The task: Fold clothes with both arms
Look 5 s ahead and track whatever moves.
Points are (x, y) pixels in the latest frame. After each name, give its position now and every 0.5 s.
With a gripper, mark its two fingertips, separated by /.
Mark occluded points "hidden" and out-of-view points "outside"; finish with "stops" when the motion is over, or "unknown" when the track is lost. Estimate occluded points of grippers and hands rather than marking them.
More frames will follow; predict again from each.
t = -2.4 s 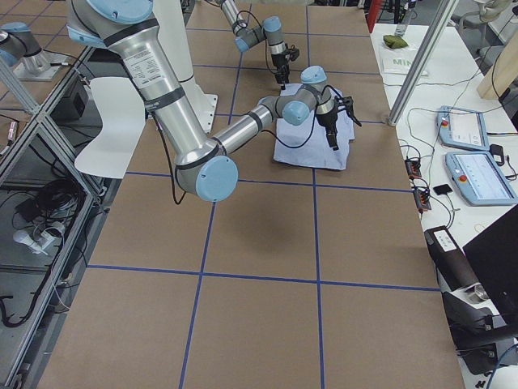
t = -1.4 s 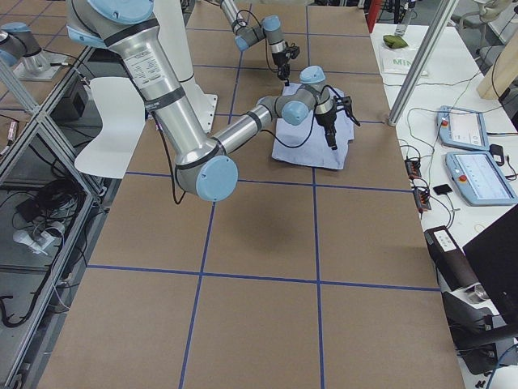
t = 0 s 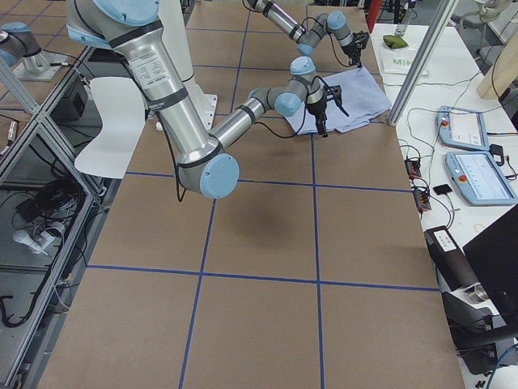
robot's left gripper: (360, 68)/(360, 68) (362, 63)/(361, 65) (355, 54)/(351, 64) (354, 52)/(349, 63) (354, 52)/(348, 63) (353, 52)/(348, 63) (353, 52)/(348, 63) (353, 52)/(348, 63) (352, 53)/(346, 63) stops
robot's right gripper: (325, 121)/(326, 137) (318, 115)/(316, 131) (314, 113)/(307, 127) (311, 118)/(304, 131) (308, 122)/(300, 135) (307, 121)/(299, 133) (307, 121)/(300, 133) (308, 122)/(301, 133) (308, 123)/(302, 133) (308, 123)/(305, 128) (307, 122)/(307, 122)

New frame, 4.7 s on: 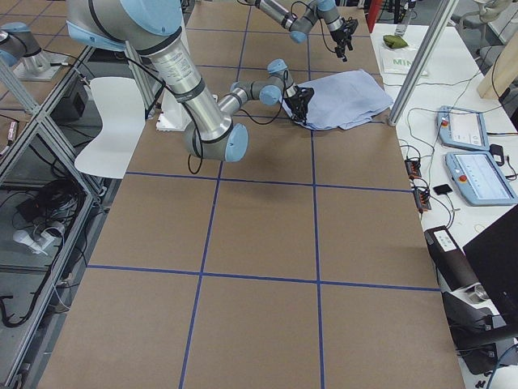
light blue shirt: (340, 101) (337, 102) (333, 102) (331, 103) (329, 104) (329, 104) (329, 104) (321, 106) (302, 111) (282, 116) (280, 118)
robot's left gripper: (352, 52)/(346, 63) (345, 51)/(340, 61) (317, 57)/(314, 62) (280, 73)/(280, 75) (270, 85)/(272, 85) (268, 91)/(270, 92) (267, 92)/(269, 93) (267, 93)/(268, 94) (262, 88)/(262, 88) (244, 75)/(244, 75) (240, 65)/(240, 65)
robot's right gripper: (307, 125)/(306, 125) (306, 118)/(306, 119) (294, 114)/(294, 115) (288, 111)/(287, 111) (288, 111)/(287, 111) (288, 111)/(287, 111) (288, 110)/(287, 111) (288, 111)/(287, 112) (270, 111)/(270, 112) (243, 101)/(242, 102) (238, 97)/(237, 98)

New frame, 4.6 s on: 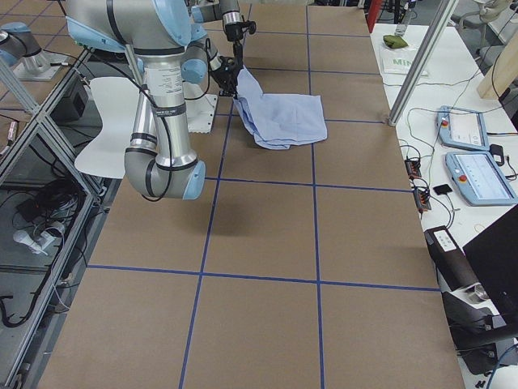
light blue shirt: (280, 117) (280, 118) (280, 119) (282, 119) (287, 119) (291, 119) (293, 119) stops
robot's left gripper: (243, 73)/(243, 73) (241, 65)/(241, 65) (261, 70)/(261, 70) (290, 74)/(290, 74) (308, 87)/(308, 87) (317, 93)/(317, 93) (320, 91)/(321, 93) (319, 75)/(318, 82) (306, 45)/(301, 54) (303, 5)/(295, 15) outside
robot's right gripper: (240, 100)/(240, 100) (240, 98)/(240, 98) (263, 98)/(263, 99) (287, 104)/(286, 105) (303, 116)/(302, 116) (311, 121)/(311, 122) (316, 121)/(316, 122) (324, 107)/(321, 119) (324, 120)/(325, 135) (321, 166)/(330, 185) (282, 225)/(291, 251)

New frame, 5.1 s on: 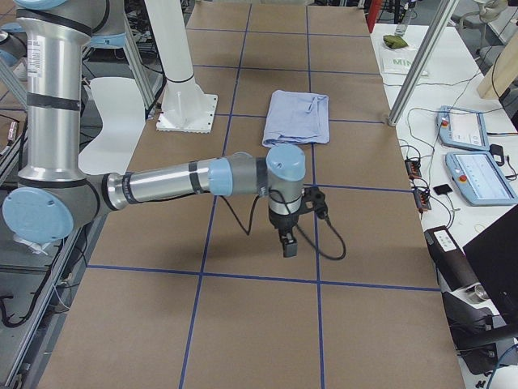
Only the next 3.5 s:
robot's right gripper: (270, 235)/(277, 261) (254, 245)/(256, 273) (256, 241)/(258, 269) stops

